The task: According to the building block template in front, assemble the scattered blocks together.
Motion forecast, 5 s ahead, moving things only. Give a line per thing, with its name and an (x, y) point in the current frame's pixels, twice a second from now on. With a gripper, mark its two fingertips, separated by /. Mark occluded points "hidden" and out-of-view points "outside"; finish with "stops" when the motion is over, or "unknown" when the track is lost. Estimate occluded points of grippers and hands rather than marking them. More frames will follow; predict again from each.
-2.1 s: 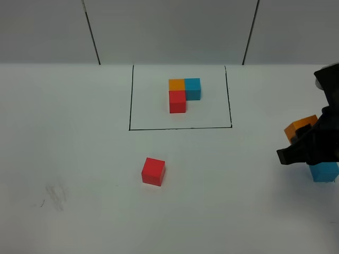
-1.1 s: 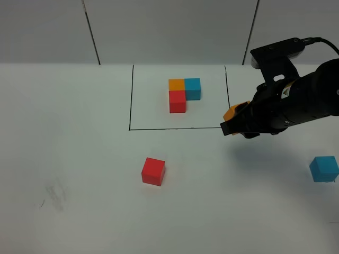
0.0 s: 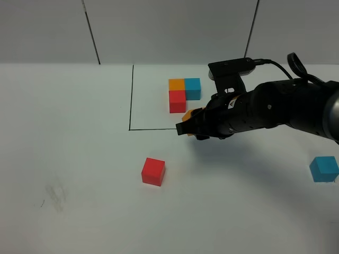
orange cube: (195, 121) (176, 110) (173, 120) (174, 131) (174, 130) (173, 135) (172, 138) (171, 140) (171, 140) hidden hidden
black robot gripper: (189, 128)/(207, 117) (168, 115)/(188, 107) (165, 126)/(185, 118) (168, 137)/(184, 125) (173, 136)/(181, 122) (174, 142)/(179, 126) (175, 145)/(174, 129) (176, 148)/(169, 131) (179, 146)/(164, 132) (184, 146)/(163, 134) (187, 154)/(165, 143)

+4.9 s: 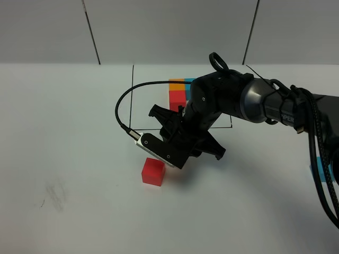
black robot gripper: (188, 155)/(165, 143) (187, 154)/(164, 142) (187, 153)/(164, 141) (182, 151)/(159, 139) (182, 158)/(159, 146) (178, 162)/(156, 150) (177, 163)/(155, 151) (175, 164)/(153, 151) (174, 164)/(152, 151) (173, 164)/(151, 150) (176, 165)/(150, 148)

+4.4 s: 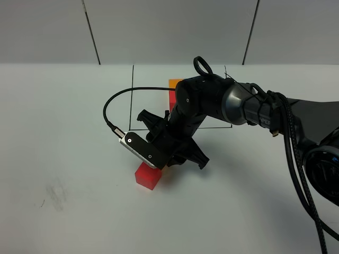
black robot gripper: (173, 164)/(151, 150) (176, 164)/(151, 148) (179, 165)/(150, 146) (181, 157)/(154, 135) (183, 140)/(164, 115) (181, 129)/(185, 105) (192, 123)/(215, 107) (217, 128)/(249, 115) (249, 119)/(283, 109) (278, 129)/(314, 122) (296, 154)/(331, 148)

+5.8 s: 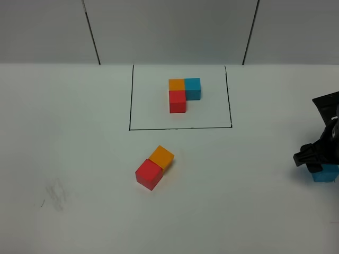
blue cube: (324, 169) (324, 169) hidden hidden hidden (264, 159) (240, 151) (214, 149) (192, 152) (184, 159) (182, 164)
black robot gripper: (309, 170)/(338, 162) (305, 180)/(337, 165) (306, 177)/(333, 164) (306, 174)/(327, 161) (282, 169)/(303, 157) (258, 164)/(279, 154) (230, 156)/(250, 144) (205, 154)/(224, 142) (183, 158)/(202, 145) (175, 165)/(194, 152) (171, 169)/(191, 157)

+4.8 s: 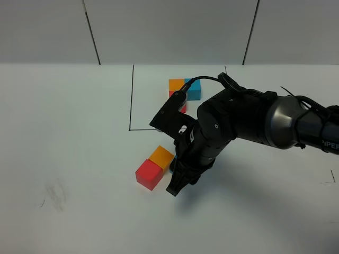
black robot gripper: (172, 169)/(192, 157) (169, 170)/(189, 158) (167, 171)/(188, 159) (164, 168)/(184, 156) (164, 168)/(185, 156) (165, 169)/(186, 156) (166, 169)/(187, 157) (165, 169)/(186, 157) (163, 168)/(184, 156) (164, 169)/(184, 157) (164, 170)/(184, 158)

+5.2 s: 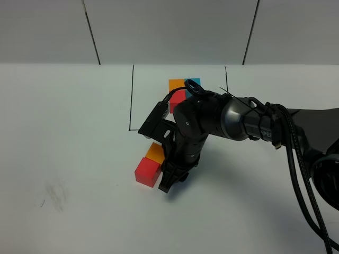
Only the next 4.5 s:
black robot gripper: (164, 170)/(183, 158) (166, 169)/(185, 157) (167, 169)/(185, 156) (169, 171)/(186, 154) (171, 176)/(189, 151) (178, 178)/(195, 150) (187, 178)/(205, 149) (205, 171)/(227, 144) (226, 152)/(251, 126) (257, 134)/(286, 109)

